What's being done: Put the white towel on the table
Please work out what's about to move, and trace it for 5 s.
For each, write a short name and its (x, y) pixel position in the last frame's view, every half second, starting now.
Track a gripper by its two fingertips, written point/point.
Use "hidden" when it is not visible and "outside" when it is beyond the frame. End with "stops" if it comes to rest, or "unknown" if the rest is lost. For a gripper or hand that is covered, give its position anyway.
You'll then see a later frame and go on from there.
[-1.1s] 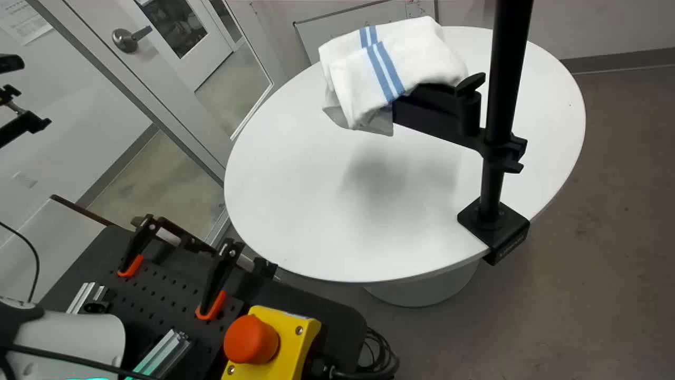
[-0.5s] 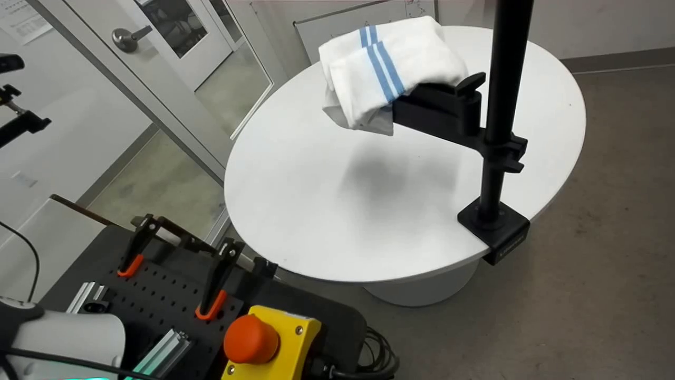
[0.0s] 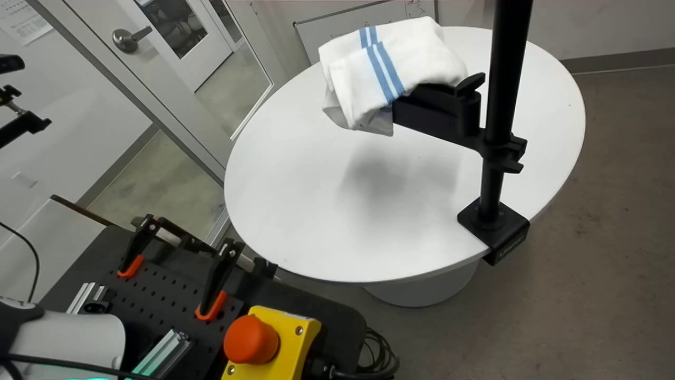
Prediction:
black robot gripper: outside outside outside outside outside outside outside outside (369, 13)/(394, 11) (374, 23)/(397, 26) outside

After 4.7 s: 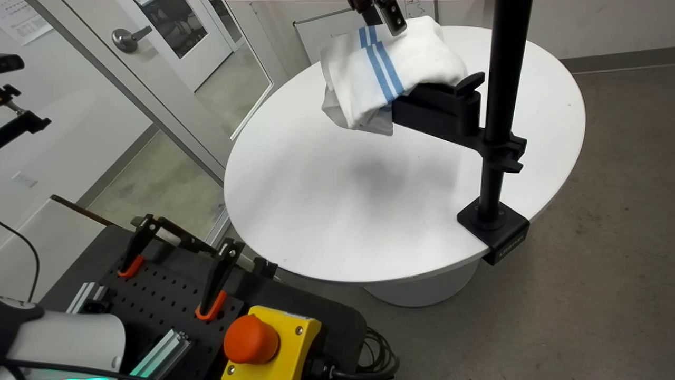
white towel with blue stripes: (388, 73) (386, 64) (385, 56) (381, 47) (354, 39) (304, 29) (239, 22) (229, 32) (244, 59) (259, 86) (270, 113)
black robot gripper: (377, 28)/(398, 34) outside outside outside outside outside outside outside outside (215, 17)/(219, 14) (224, 48)/(228, 44)

